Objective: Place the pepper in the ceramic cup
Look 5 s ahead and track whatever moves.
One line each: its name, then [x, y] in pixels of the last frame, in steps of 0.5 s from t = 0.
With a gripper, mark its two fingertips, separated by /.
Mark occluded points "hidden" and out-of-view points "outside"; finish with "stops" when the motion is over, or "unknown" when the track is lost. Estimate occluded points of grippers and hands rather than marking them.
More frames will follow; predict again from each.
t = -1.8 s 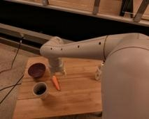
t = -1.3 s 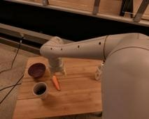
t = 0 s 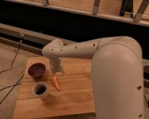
orange carrot-shaped pepper: [56, 83] [56, 83] [56, 83] [56, 83] [56, 83] [56, 83] [56, 82] [57, 82] [56, 80] [55, 75] [54, 69]
robot's right gripper: [53, 80]/[67, 77] [49, 80]/[60, 75] [51, 80]/[61, 74] [50, 80]/[61, 75] [50, 82]/[60, 76] [50, 83]/[60, 77] [51, 82]/[59, 78] [54, 79]/[56, 78] [55, 77]/[55, 76] [56, 72]/[57, 71] [54, 65]/[55, 64]

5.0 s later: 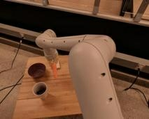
orange carrot-shaped pepper: [54, 69] [51, 66] [47, 67] [41, 71] [38, 74] [36, 76] [36, 79] [37, 81] [37, 82] [38, 83] [39, 84]
robot's right gripper: [54, 65]/[55, 64] [50, 60]/[51, 60] [46, 60]/[47, 59] [41, 64]/[42, 64] [37, 66]/[38, 66] [34, 69]/[35, 68] [34, 70]/[35, 69] [33, 73]/[35, 72] [35, 74]/[36, 73] [31, 76]/[41, 70] [28, 77]/[43, 69]

